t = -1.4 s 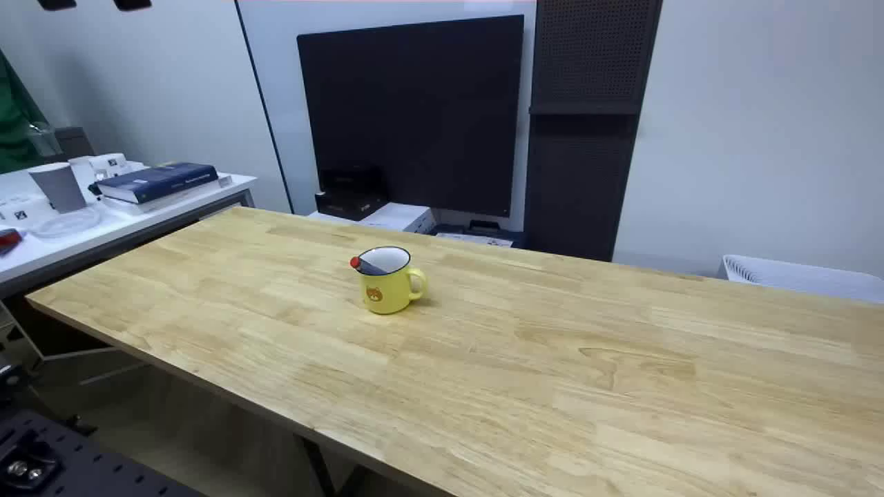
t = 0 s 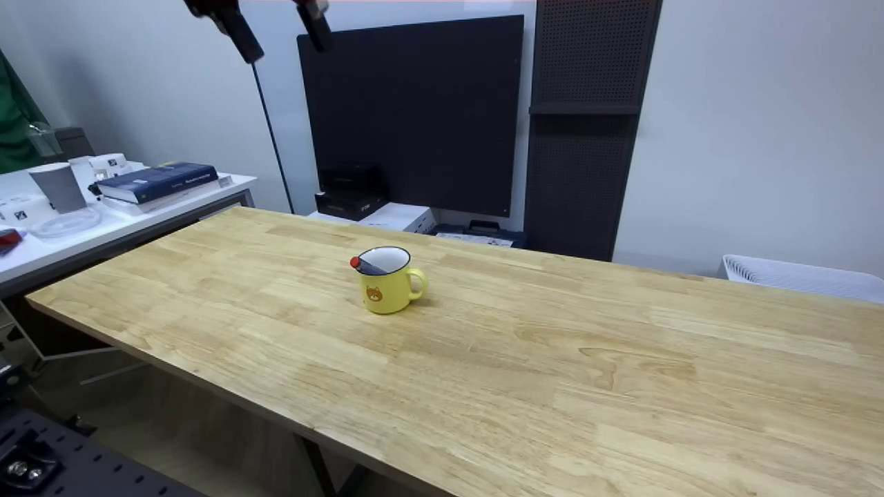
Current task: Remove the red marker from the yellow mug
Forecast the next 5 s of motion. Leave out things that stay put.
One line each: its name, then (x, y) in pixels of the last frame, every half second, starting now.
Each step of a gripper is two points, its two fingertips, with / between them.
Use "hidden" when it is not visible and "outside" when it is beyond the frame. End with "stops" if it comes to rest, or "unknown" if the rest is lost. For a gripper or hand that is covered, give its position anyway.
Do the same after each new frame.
gripper: (326, 43)/(260, 55) (379, 174)/(318, 180) (379, 220)/(318, 224) (363, 228)/(307, 231) (395, 217)/(350, 218) (393, 225)/(350, 225) (374, 252)/(330, 252) (369, 262)/(326, 262) (378, 262)/(334, 261) (377, 266)/(353, 265) (373, 263)/(363, 263)

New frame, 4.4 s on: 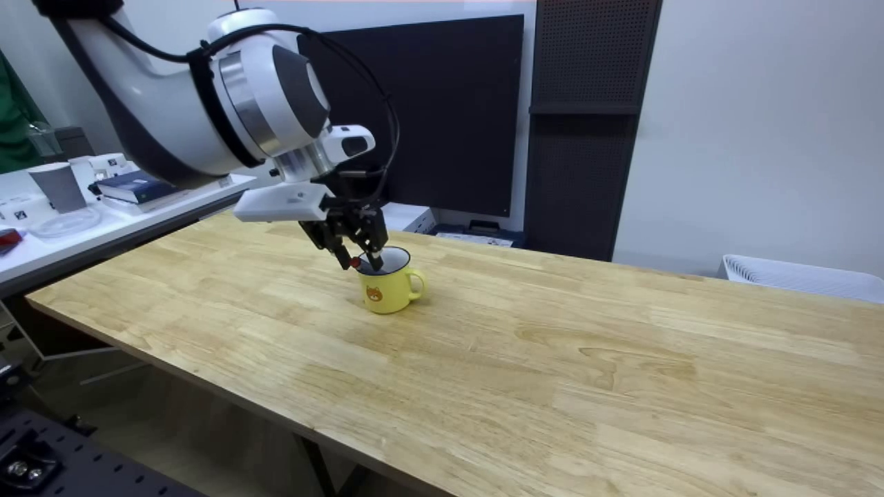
red marker: (374, 275) (377, 275) (378, 261) (356, 202) (328, 181) (315, 190) (319, 231) (315, 269) (319, 294) (339, 293) (344, 311)
gripper: (378, 266)/(349, 265) (373, 263)/(364, 263) (374, 249)/(364, 249) (350, 192)/(340, 193) (319, 153)/(308, 156) (308, 174)/(296, 177) (313, 219)/(301, 221) (309, 258)/(297, 260) (312, 282)/(301, 283) (332, 286)/(321, 287) (339, 316)/(328, 317)

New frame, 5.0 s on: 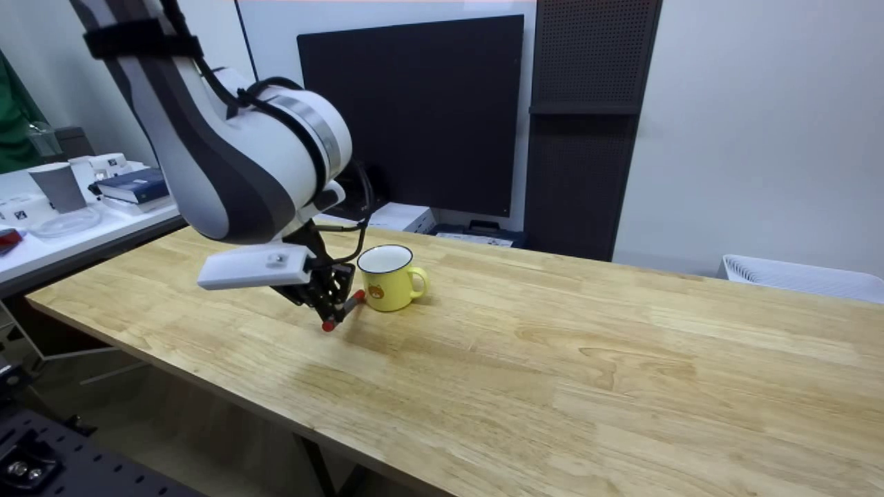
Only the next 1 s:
red marker: (344, 311) (335, 325) (327, 323)
gripper: (339, 316)/(328, 317) (347, 326)/(325, 326) (355, 293)/(308, 293)

